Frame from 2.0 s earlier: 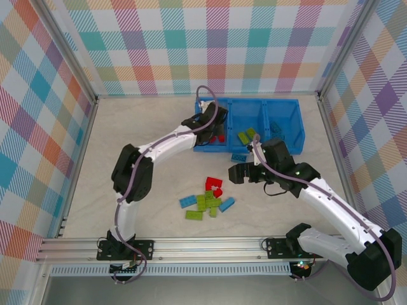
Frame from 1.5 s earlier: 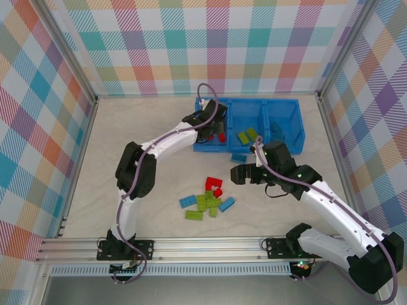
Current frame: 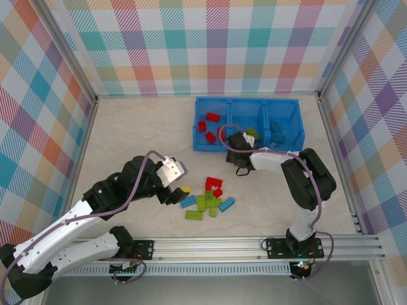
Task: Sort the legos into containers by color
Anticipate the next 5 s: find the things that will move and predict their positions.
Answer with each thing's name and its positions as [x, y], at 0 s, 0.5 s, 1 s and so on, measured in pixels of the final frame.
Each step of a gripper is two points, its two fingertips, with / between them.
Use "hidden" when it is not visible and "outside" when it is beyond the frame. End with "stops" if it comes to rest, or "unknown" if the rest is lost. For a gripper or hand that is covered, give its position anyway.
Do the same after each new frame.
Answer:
long red lego brick: [214, 182] [214, 182] [214, 182] [214, 182] [214, 182] [214, 182] hidden hidden hidden hidden [211, 126]
robot's left gripper: [178, 169]/[189, 187] [177, 171]/[188, 192] [175, 169]/[187, 192] [176, 169]/[188, 192] [176, 163]/[194, 180] [195, 174]/[217, 176] [204, 177]/[225, 181] [209, 178]/[221, 181] [207, 132]/[221, 133] [206, 109]/[219, 109] [204, 112]/[222, 111]
robot's right gripper: [233, 156]/[245, 159] [245, 146]/[258, 150] [283, 123]/[294, 131] [280, 122]/[293, 135] [249, 125]/[266, 132] [238, 164]/[257, 167] [242, 167]/[260, 170] [240, 179]/[258, 184] [236, 170]/[252, 175] [238, 169]/[254, 174] [241, 171]/[257, 176]

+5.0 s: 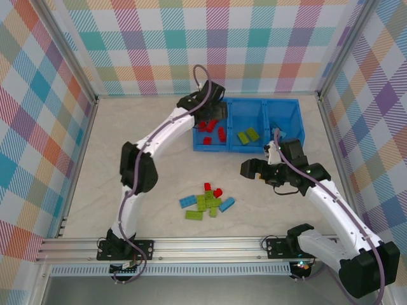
blue lego brick: [227, 204] [227, 204] [227, 205] [236, 198] [270, 143] [279, 130] stops
small red lego brick: [218, 193] [218, 193] [218, 193] [218, 193] [218, 193] [218, 193] [218, 193] [218, 193] hidden hidden [211, 134]
robot's left gripper: [204, 112]/[222, 111] [180, 135]/[201, 147] [168, 170]/[181, 193] [173, 178]/[183, 203] [185, 172]/[195, 197] [190, 177]/[206, 196] [175, 171]/[194, 188] [168, 170]/[185, 189] [171, 177]/[184, 199] stops
robot's right gripper: [241, 171]/[257, 176] [229, 199]/[248, 204] [222, 201]/[235, 206] [232, 197]/[236, 199] [272, 139]/[276, 142] [278, 126]/[286, 131] [260, 121]/[270, 126] [220, 192]/[232, 191] [214, 197]/[224, 194] [217, 192]/[222, 190] [218, 154]/[223, 153]

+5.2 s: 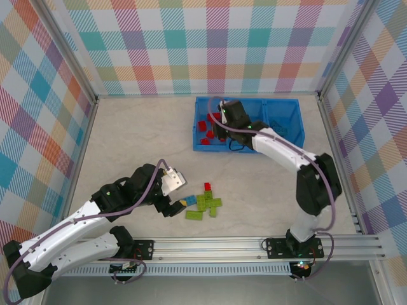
small red lego brick: [207, 187] [207, 187] [207, 187] [207, 187] [206, 188] [205, 186] hidden [211, 130] stops
robot's left gripper: [171, 179]/[184, 201] [168, 177]/[184, 196] [177, 175]/[198, 175] [196, 182]/[209, 181] [202, 185]/[209, 185] [204, 166]/[211, 165] [209, 116]/[216, 115] [205, 113]/[218, 112] [160, 129]/[176, 132] [157, 172]/[173, 192] [167, 181]/[178, 204]
robot's right gripper: [216, 128]/[221, 127] [214, 130]/[225, 129] [229, 163]/[248, 160] [229, 187]/[245, 185] [227, 191]/[243, 190] [225, 192]/[241, 190] [226, 184]/[243, 181] [225, 181]/[243, 180] [204, 195]/[222, 189] [205, 199]/[217, 194] [204, 198]/[213, 195]

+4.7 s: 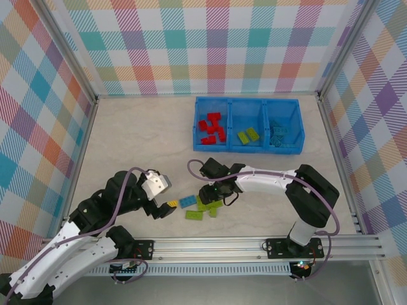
small green lego brick: [213, 212] [213, 212] [213, 212] [213, 212] [213, 212] [213, 212] [213, 212] [213, 212] hidden [237, 136] [236, 138]
robot's left gripper: [164, 178]/[177, 200] [167, 183]/[178, 205] [169, 185]/[179, 209] [168, 184]/[179, 209] [167, 182]/[178, 206] [170, 189]/[177, 215] [174, 199]/[176, 226] [174, 199]/[176, 225] [170, 189]/[179, 214] [158, 178]/[176, 195] [153, 174]/[174, 187]
robot's right gripper: [204, 199]/[216, 194] [206, 196]/[212, 194] [220, 168]/[226, 167] [246, 121]/[253, 122] [241, 121]/[254, 123] [212, 193]/[226, 191] [209, 213]/[219, 212] [212, 211]/[217, 211] [235, 153]/[239, 153] [242, 123]/[252, 124] [234, 126]/[246, 127]

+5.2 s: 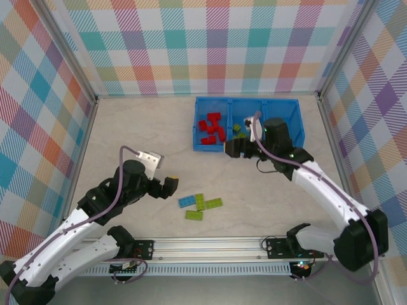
long green lego brick: [194, 215] [194, 213] [195, 210] [196, 206] [198, 201] [202, 194] hidden hidden hidden [245, 144] [245, 144]
blue lego brick: [187, 201] [188, 201] [188, 201] [190, 200] [192, 195] [196, 189] hidden hidden hidden [225, 186] hidden
long green lego brick: [200, 202] [200, 200] [200, 198] [200, 193] stops
robot's left gripper: [153, 168]/[175, 178] [176, 185]/[186, 207] [183, 195]/[189, 211] [188, 197]/[189, 202] [189, 190]/[191, 195] [199, 178]/[203, 184] [228, 138]/[234, 142] [224, 137]/[234, 143] [222, 141]/[234, 148] [189, 152]/[202, 165] [178, 188]/[183, 213]
robot's right gripper: [225, 144]/[238, 142] [226, 168]/[239, 161] [227, 172]/[240, 165] [227, 171]/[240, 165] [227, 170]/[240, 164] [230, 166]/[245, 162] [244, 160]/[263, 160] [246, 161]/[265, 162] [246, 163]/[266, 164] [229, 192]/[249, 188] [220, 189]/[230, 183]

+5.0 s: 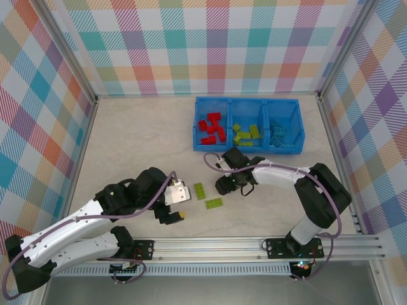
long green lego brick: [200, 191] [200, 191] [200, 191] [200, 191] [200, 191] hidden hidden [231, 139] [249, 124] [240, 136] [240, 136]
robot's left gripper: [178, 188]/[183, 213] [175, 190]/[180, 215] [170, 180]/[179, 206] [169, 179]/[179, 205] [169, 179]/[179, 205] [169, 185]/[176, 211] [169, 184]/[176, 210] [169, 184]/[176, 210] [169, 184]/[176, 210] [170, 187]/[177, 212] [205, 191]/[208, 216]
robot's right gripper: [220, 188]/[230, 183] [227, 176]/[233, 174] [277, 129]/[283, 131] [277, 123]/[289, 130] [233, 146]/[248, 147] [201, 198]/[217, 193] [201, 193]/[207, 190] [217, 163]/[222, 162] [245, 129]/[252, 130] [242, 129]/[254, 130] [244, 158]/[258, 161]

